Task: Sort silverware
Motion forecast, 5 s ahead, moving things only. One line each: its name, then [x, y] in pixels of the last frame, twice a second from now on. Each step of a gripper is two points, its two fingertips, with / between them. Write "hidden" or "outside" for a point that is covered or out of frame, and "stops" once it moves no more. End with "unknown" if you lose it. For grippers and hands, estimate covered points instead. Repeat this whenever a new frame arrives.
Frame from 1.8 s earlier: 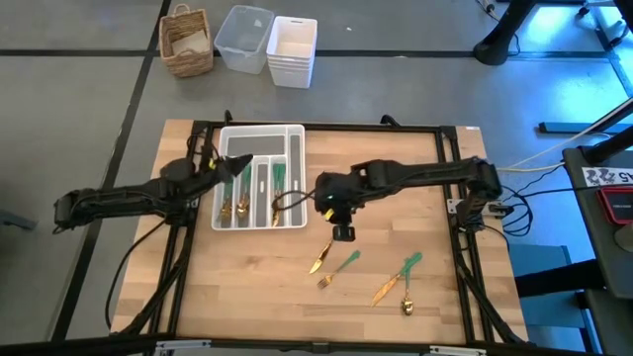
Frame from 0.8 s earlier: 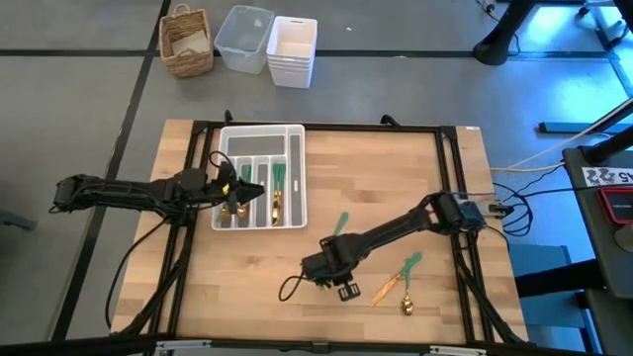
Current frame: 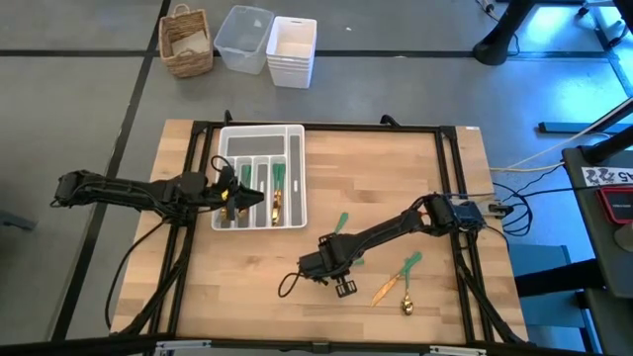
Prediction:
green-handled gold fork: [342, 274] hidden hidden [302, 217] [299, 214] [295, 213] [294, 217] [295, 221] [295, 225] [296, 228] [294, 231]
robot's left gripper: [264, 196]/[264, 199] [264, 199]/[264, 202] [262, 215]/[260, 217] [266, 214]/[266, 216] [269, 206]/[269, 207] [273, 210]/[273, 210] [275, 209]/[275, 211] [278, 209]/[277, 214] [276, 215]/[276, 220] stops
robot's right gripper: [337, 271]/[337, 271] [326, 266]/[326, 265] [298, 230]/[298, 230] [291, 208]/[291, 208] [291, 209]/[291, 209] [291, 208]/[291, 208] [291, 215]/[291, 215] [291, 219]/[291, 219] [294, 223]/[294, 223] [291, 226]/[291, 226] [289, 227]/[289, 227]

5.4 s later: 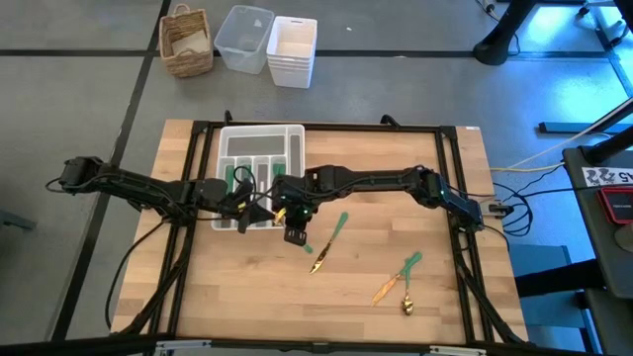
green-handled gold fork: [293, 233] [292, 231] [279, 193] [260, 163] [252, 149] [244, 137] [247, 134] [251, 136] [251, 136] [249, 138] [251, 156]
robot's left gripper: [275, 218]/[275, 218] [272, 216]/[272, 216] [260, 192]/[260, 192] [234, 162]/[234, 162] [230, 161]/[230, 161] [222, 151]/[222, 151] [225, 148]/[225, 148] [229, 150]/[229, 150] [233, 154]/[234, 154] [223, 152]/[224, 153] [216, 144]/[215, 145]
robot's right gripper: [287, 228]/[287, 226] [285, 224]/[286, 218] [302, 207]/[303, 200] [322, 166]/[324, 159] [292, 151]/[295, 145] [265, 138]/[269, 138] [260, 125]/[263, 127] [261, 124]/[263, 125] [261, 125]/[261, 125] [265, 116]/[265, 116] [259, 141]/[259, 141]

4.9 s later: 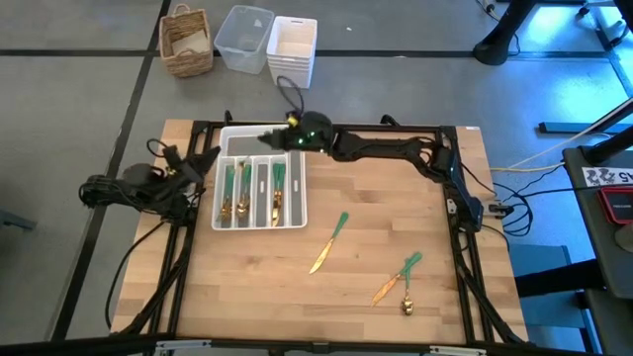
green-handled gold fork: [254, 152] [239, 173] [232, 189] [233, 194] [233, 194] [233, 194] hidden hidden hidden hidden [231, 192]
robot's left gripper: [220, 148]/[220, 149] [210, 139]/[209, 141] [212, 142]/[212, 144] [229, 164]/[230, 169] [234, 185]/[236, 191] [233, 193]/[235, 197] [242, 194]/[246, 198] [241, 190]/[246, 193] [243, 191]/[243, 191] [236, 191]/[236, 191] [229, 190]/[229, 190]
robot's right gripper: [260, 134]/[260, 134] [242, 165]/[242, 165] [236, 180]/[236, 180] [236, 178]/[237, 178] [236, 178]/[237, 177] [236, 178]/[237, 177] [236, 178]/[237, 177] [237, 176]/[237, 175] [236, 175]/[237, 175] [237, 176]/[240, 174] [231, 173]/[233, 170]

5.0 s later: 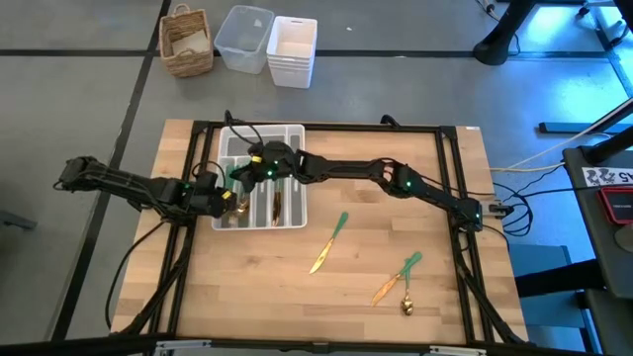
robot's left gripper: [229, 190]/[229, 190] [240, 197]/[240, 197] [244, 199]/[247, 202] [245, 195]/[249, 198] [241, 199]/[245, 201] [238, 194]/[244, 196] [240, 193]/[245, 197] [245, 194]/[247, 195] [242, 187]/[242, 187] [245, 186]/[246, 186] [246, 193]/[247, 193]
robot's right gripper: [231, 173]/[233, 170] [232, 148]/[233, 146] [264, 110]/[265, 106] [355, 113]/[357, 107] [379, 119]/[381, 113] [379, 119]/[381, 113] [379, 119]/[381, 113] [379, 120]/[381, 113] [379, 120]/[381, 114] stops

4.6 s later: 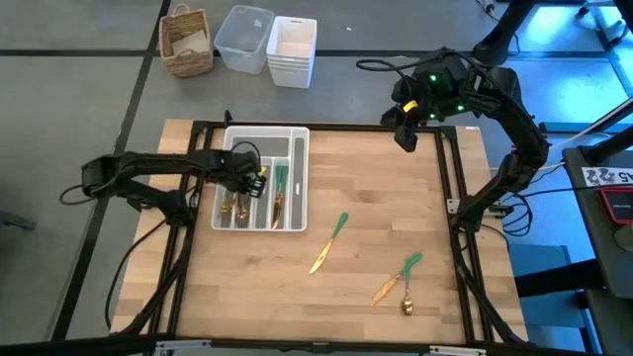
robot's left gripper: [247, 188]/[247, 188] [246, 194]/[248, 195] [247, 196]/[247, 196] [247, 197]/[247, 197] [244, 199]/[246, 200] [242, 201]/[244, 203] [243, 201]/[243, 201] [228, 190]/[228, 190] [230, 190]/[231, 190] [232, 184]/[238, 184] [246, 170]/[249, 170]
robot's right gripper: [382, 124]/[384, 117] [382, 124]/[384, 117] [382, 124]/[384, 117] [401, 125]/[403, 118] [405, 126]/[407, 120] [429, 129]/[431, 122] [390, 154]/[392, 148] [369, 180]/[370, 177] [364, 199]/[365, 195] stops

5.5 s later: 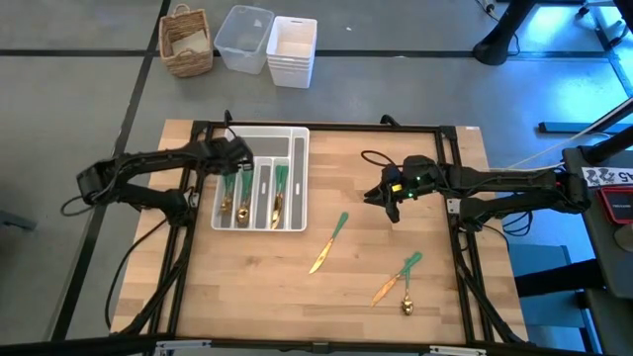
green-handled gold knife: [396, 279] [396, 279] [396, 279] [396, 279] [396, 279] [396, 279] [392, 275] [389, 269] [382, 263] stops
robot's left gripper: [231, 166]/[232, 166] [246, 155]/[247, 155] [297, 176]/[298, 176] [314, 198]/[314, 199] [316, 202]/[317, 202] [316, 203]/[316, 203] [316, 211]/[316, 212] stops
robot's right gripper: [364, 201]/[364, 196] [364, 201]/[364, 196] [368, 211]/[368, 206] [383, 244]/[385, 243] [403, 272]/[408, 272] [394, 279]/[399, 281] [391, 272]/[397, 274] [389, 267]/[394, 269] [379, 266]/[384, 268] [401, 272]/[407, 273] [412, 280]/[417, 279]

